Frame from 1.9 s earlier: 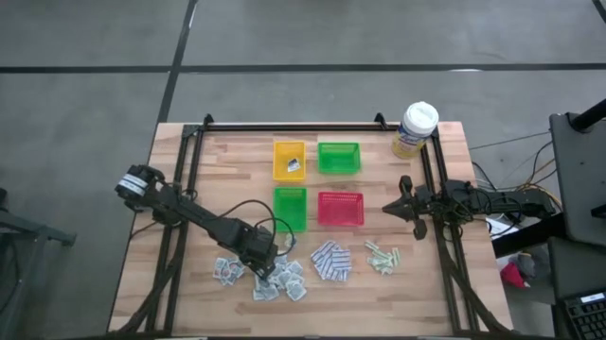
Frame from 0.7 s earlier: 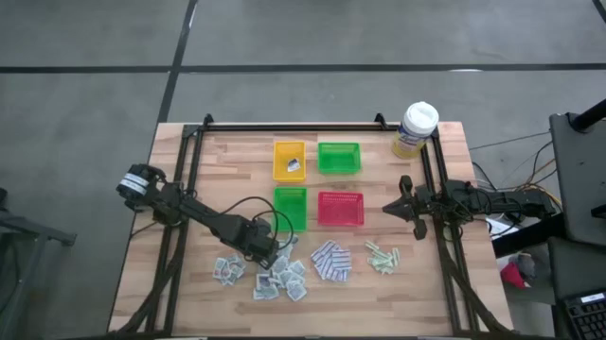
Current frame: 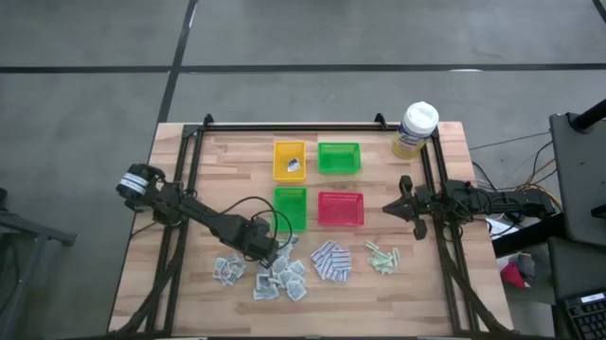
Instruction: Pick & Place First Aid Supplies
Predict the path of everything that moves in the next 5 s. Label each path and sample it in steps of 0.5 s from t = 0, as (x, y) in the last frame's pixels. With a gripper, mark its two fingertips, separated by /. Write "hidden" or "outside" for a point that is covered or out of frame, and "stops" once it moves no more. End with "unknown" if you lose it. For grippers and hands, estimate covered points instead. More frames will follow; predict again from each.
robot's left gripper: (261, 248)/(261, 249) (259, 246)/(259, 246) (257, 246)/(260, 248) (256, 249)/(260, 252) (257, 249)/(259, 250) (259, 248)/(259, 248) (256, 237)/(256, 237) (255, 235)/(257, 236) (251, 242)/(256, 245) stops

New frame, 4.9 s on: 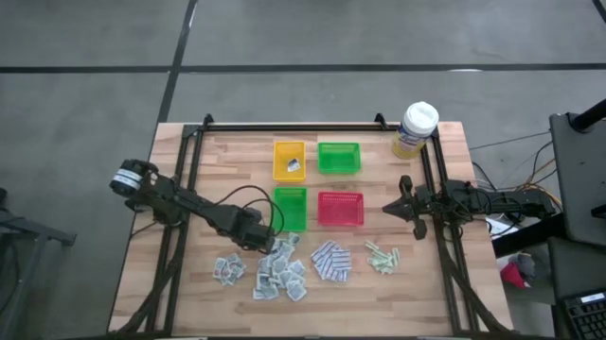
robot's left gripper: (253, 242)/(258, 244) (254, 243)/(256, 244) (254, 242)/(254, 242) (252, 239)/(252, 239) (256, 211)/(256, 211) (270, 173)/(270, 173) (287, 157)/(287, 157) (292, 160)/(292, 160) (289, 160)/(290, 160) (285, 156)/(291, 158) (260, 183)/(267, 185)

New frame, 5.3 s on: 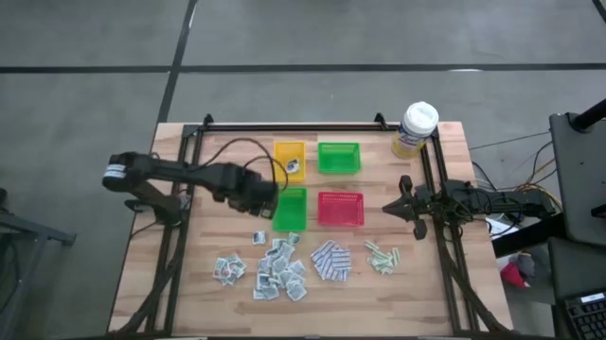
small white packet: (259, 237) hidden hidden hidden hidden hidden hidden hidden hidden (277, 166) hidden
robot's left gripper: (249, 206)/(256, 208) (250, 225)/(256, 228) (254, 228)/(259, 232) (253, 229)/(259, 233) (253, 232)/(258, 235) (256, 234)/(256, 234) (249, 235)/(249, 235) (249, 238)/(249, 238) (271, 208)/(271, 208) (273, 157)/(273, 157) (283, 149)/(283, 149)

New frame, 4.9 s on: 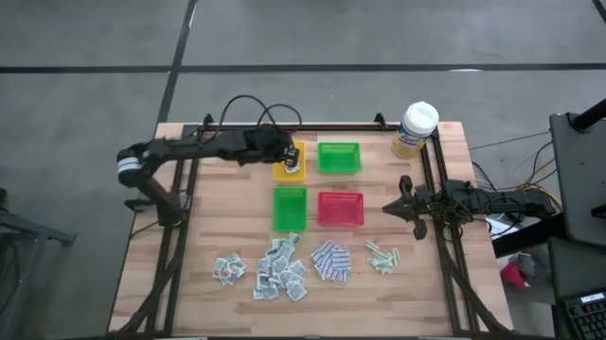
robot's left gripper: (281, 149)/(281, 149) (286, 158)/(286, 158) (287, 163)/(287, 163) (288, 162)/(288, 162) (284, 157)/(289, 159) (269, 179)/(275, 183) (268, 213)/(274, 216) (275, 239)/(281, 240) (271, 242)/(277, 244) stops

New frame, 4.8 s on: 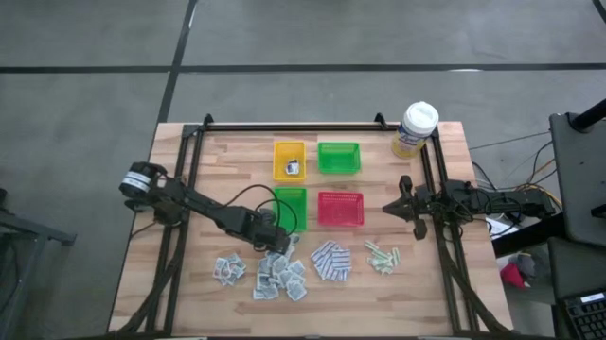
robot's left gripper: (272, 241)/(278, 243) (269, 240)/(274, 242) (265, 238)/(268, 239) (267, 235)/(271, 237) (266, 239)/(269, 240) (266, 240)/(269, 243) (267, 244)/(269, 248) (267, 243)/(269, 246) (268, 244)/(268, 244) (262, 246)/(262, 246) (245, 237)/(245, 237)

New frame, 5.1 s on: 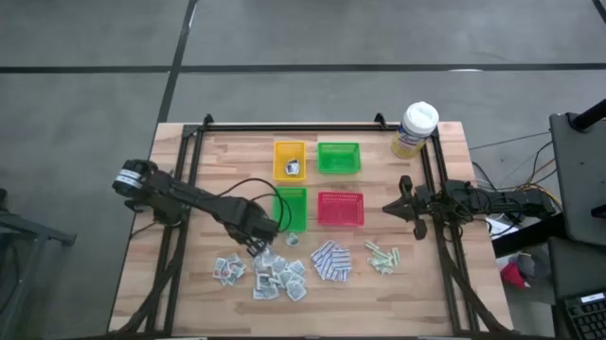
small white packet: hidden hidden hidden (291, 152) (292, 151) hidden hidden hidden hidden (293, 165) (293, 165)
robot's left gripper: (243, 233)/(243, 233) (247, 222)/(247, 222) (263, 171)/(263, 171) (287, 156)/(287, 156) (288, 154)/(288, 154) (292, 163)/(292, 163) (292, 166)/(292, 166) (291, 165)/(291, 165) (288, 163)/(293, 165) (271, 172)/(276, 175) (246, 193)/(252, 196)

